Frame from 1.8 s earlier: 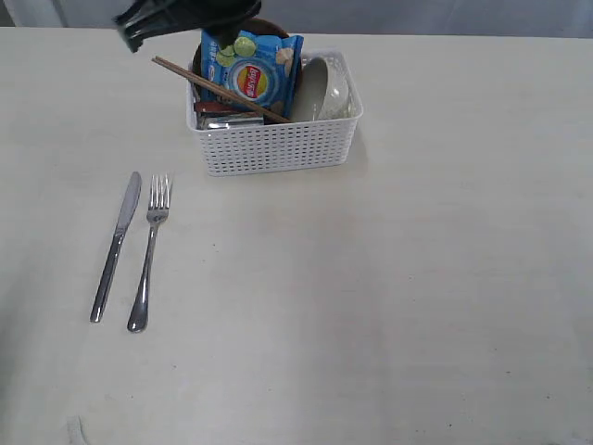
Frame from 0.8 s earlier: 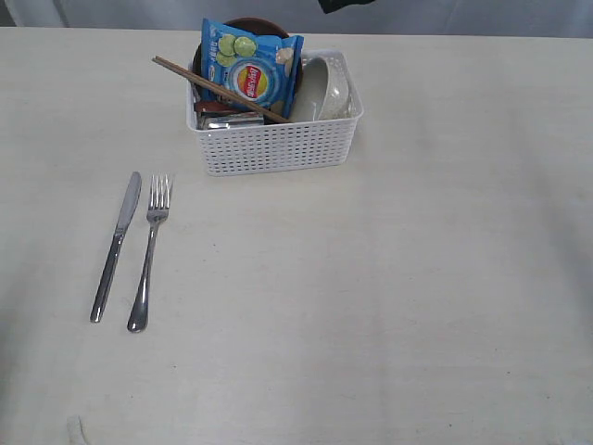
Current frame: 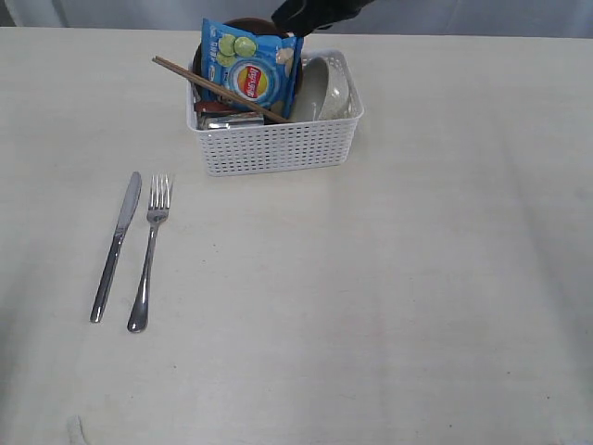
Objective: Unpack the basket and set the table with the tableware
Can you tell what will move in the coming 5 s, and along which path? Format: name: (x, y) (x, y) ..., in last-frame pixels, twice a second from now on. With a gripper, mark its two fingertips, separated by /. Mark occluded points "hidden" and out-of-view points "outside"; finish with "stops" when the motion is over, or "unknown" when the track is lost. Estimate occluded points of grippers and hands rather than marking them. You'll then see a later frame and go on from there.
wooden chopstick: (222, 92) (222, 92) (222, 92) (222, 93) (222, 94) (226, 90) (246, 67) (265, 44) (372, 52) (512, 174) (480, 210)
wooden chopstick: (224, 90) (224, 90) (224, 90) (224, 91) (224, 92) (227, 87) (244, 60) (261, 33) (370, 39) (516, 165) (491, 201)
shiny metal cup: (233, 129) (233, 129) (233, 129) (240, 131) (247, 132) (252, 133) stops
robot's right gripper: (271, 24)/(271, 24) (206, 106)/(228, 70) (204, 120)/(226, 82) (193, 111)/(216, 71) (203, 122)/(223, 91) (217, 107)/(220, 101) (223, 89)/(225, 83) (208, 11)/(211, 6) outside (499, 145)/(505, 146) (470, 178)/(479, 179)

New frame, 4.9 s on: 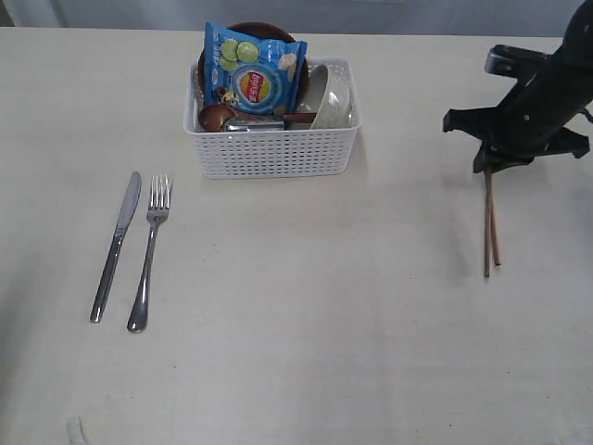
wooden chopstick: (487, 211) (449, 206) (410, 201) (380, 196) (374, 196) stops
blue chip bag: (254, 75) (254, 75) (254, 75) (254, 75) (255, 75) (256, 73) (255, 72) (255, 70) (255, 70) (253, 70) (254, 52)
brown round plate: (253, 70) (253, 70) (253, 70) (253, 69) (254, 68) (256, 66) (256, 66) (256, 66) (256, 66) (254, 66) (261, 48)
shiny metal cup: (255, 133) (255, 133) (255, 133) (255, 133) (256, 132) (258, 130) (258, 130) (258, 130) (258, 130) (253, 127) (246, 123)
robot's right gripper: (476, 169)/(482, 170) (453, 148)/(491, 155) (324, 44)/(360, 38) (214, 93)/(242, 73) (217, 119)/(242, 99) (216, 119)/(241, 99) (224, 20)/outside (266, 33)/outside (240, 32)/outside (237, 59)/(256, 28) (243, 42)/(250, 30)

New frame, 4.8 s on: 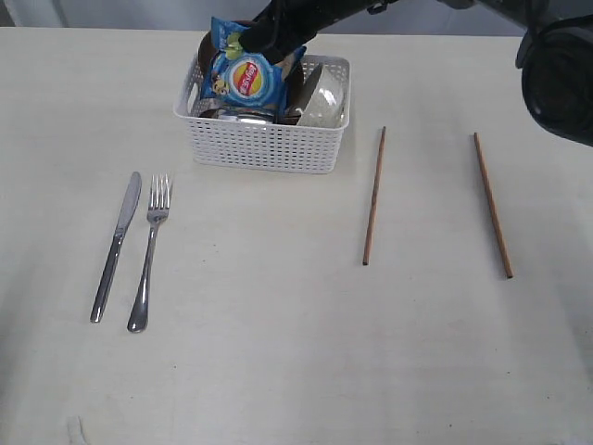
blue chip bag: (249, 70) (261, 24) (375, 21) (423, 73) (434, 68) (442, 83) (437, 85) (435, 85) (435, 85) (415, 83) (415, 83)
brown round plate: (251, 67) (277, 20) (385, 31) (422, 93) (431, 88) (446, 95) (441, 98) (440, 98) (440, 98) (424, 96) (424, 96)
robot's right gripper: (242, 46)/(250, 34) (248, 4)/outside outside (436, 61)/(441, 71) (445, 64)/(451, 74) (452, 59)/(468, 82) (492, 16)/(509, 41) (525, 67)/(525, 67) (518, 90)/(518, 90) (488, 93)/(488, 93) outside

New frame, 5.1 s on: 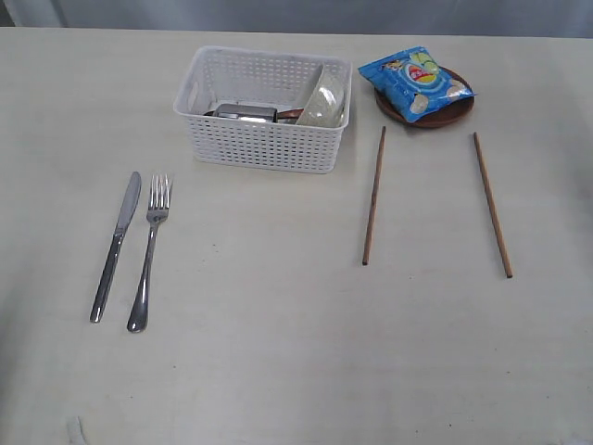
dark wooden spoon: (257, 117) (257, 117) (257, 117) (257, 117) (257, 117) (257, 116) (258, 112) (259, 108) stops
shiny metal cup: (246, 123) (246, 123) (246, 123) (246, 123) (239, 122) (225, 118) (222, 118) (219, 117) stops
pale ceramic bowl: (321, 101) (321, 101) (321, 101) (321, 101) (316, 103) (305, 108) (302, 108) (299, 108) stops
robot's right gripper: outside (310, 10)/(311, 9) (232, 53)/(267, 48) (246, 100)/(279, 100) (250, 120)/(284, 122) (238, 111)/(244, 112) (230, 94)/(230, 94) (247, 87)/(248, 87) (237, 78)/(262, 71) (266, 81)/(280, 64) (273, 107)/(288, 77)

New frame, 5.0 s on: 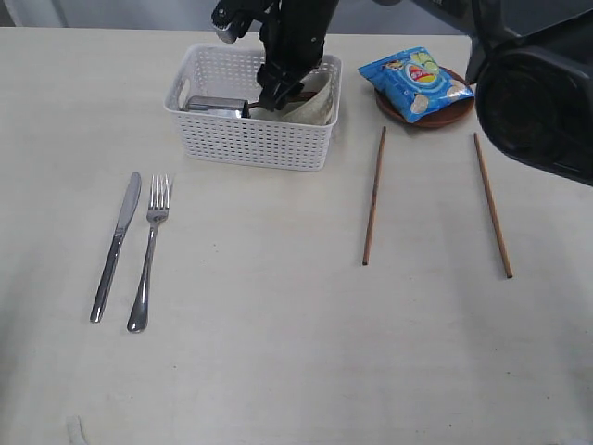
dark wooden spoon: (259, 105) (261, 103) (253, 31) hidden (447, 44) (447, 182) (448, 198) stops
robot's right gripper: (273, 107)/(288, 77) (282, 114)/(287, 103) (279, 47)/(285, 36) outside (451, 57)/(467, 56) (450, 201)/(465, 202) (438, 213)/(476, 217) (405, 72)/(449, 75) (245, 36)/(284, 46) (226, 87)/(261, 99) (217, 89)/(227, 95)

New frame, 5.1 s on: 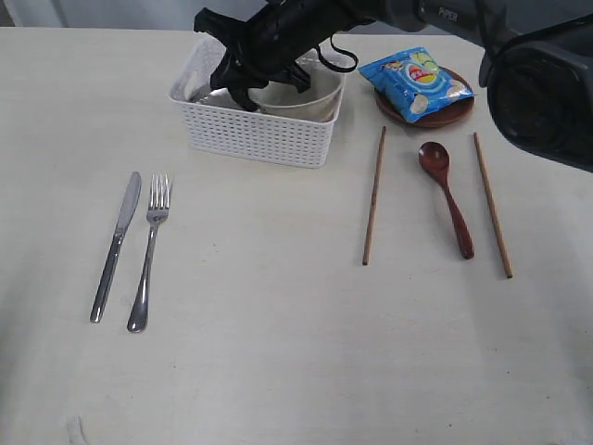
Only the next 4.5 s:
shiny metal cup: (221, 104) (209, 62) (208, 50) (169, 83) (159, 122) (149, 117) (157, 127) (157, 130) (155, 130) (153, 129)
pale ceramic bowl: (296, 95) (296, 79) (287, 94) (287, 94) (287, 94) hidden hidden hidden hidden hidden
robot's right gripper: (215, 84)/(219, 86) (197, 37)/(200, 38) (194, 26)/(198, 27) (137, 74)/(142, 72) (128, 120)/(133, 118) (119, 125)/(123, 123) (129, 126)/(133, 124) (136, 133)/(141, 131) (137, 131)/(143, 128) (114, 121)/(142, 110)

